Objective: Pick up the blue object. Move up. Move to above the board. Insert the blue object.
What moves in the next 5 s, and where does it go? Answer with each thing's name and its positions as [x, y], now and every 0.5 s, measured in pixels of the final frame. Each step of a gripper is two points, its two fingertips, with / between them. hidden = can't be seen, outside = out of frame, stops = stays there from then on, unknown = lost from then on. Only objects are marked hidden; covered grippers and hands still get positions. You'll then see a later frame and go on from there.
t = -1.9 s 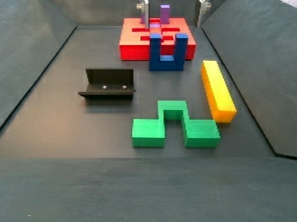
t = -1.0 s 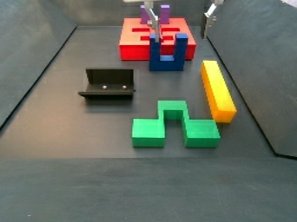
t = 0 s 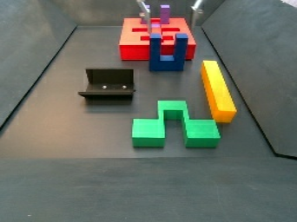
blue U-shaped block: [168, 52] [168, 52] [168, 52] [168, 52] [168, 52] [168, 52] [166, 52] [167, 50] [167, 51] [169, 42] [172, 22]
gripper: [150, 31]/[189, 29] [133, 22]/[169, 22] [123, 21]/[156, 20] [126, 30]/[157, 28] [134, 34]/[165, 32] [137, 42]/[167, 40] [143, 44]/[161, 43] [146, 43]/[159, 42] [145, 42]/[159, 41] [148, 41]/[161, 41] [147, 21]/[162, 21]

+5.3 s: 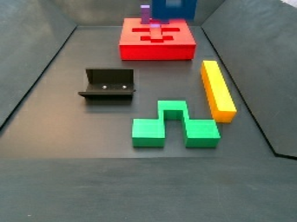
blue U-shaped block: [174, 2] hidden hidden hidden hidden [149, 3] [153, 9] [158, 15] [159, 19] [159, 21] [159, 24]
gripper: outside outside outside outside outside outside outside [139, 3]/[152, 5] [140, 7]/[153, 8] [139, 9]/[152, 10] [140, 13]/[153, 14]

